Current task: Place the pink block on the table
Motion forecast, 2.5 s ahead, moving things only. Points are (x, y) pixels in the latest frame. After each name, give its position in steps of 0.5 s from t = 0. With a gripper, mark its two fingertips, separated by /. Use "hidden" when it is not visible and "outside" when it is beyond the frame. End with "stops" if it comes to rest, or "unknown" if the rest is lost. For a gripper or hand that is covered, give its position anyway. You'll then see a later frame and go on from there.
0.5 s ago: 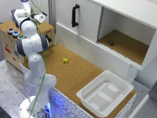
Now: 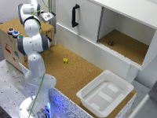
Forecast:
pink block: hidden (47, 36) (60, 49) (75, 63) hidden hidden
gripper: (38, 27)/(36, 29) (49, 33)/(45, 33) (62, 47)/(59, 47) (78, 63)/(75, 62) (89, 70)/(86, 68) (96, 69)/(93, 68)

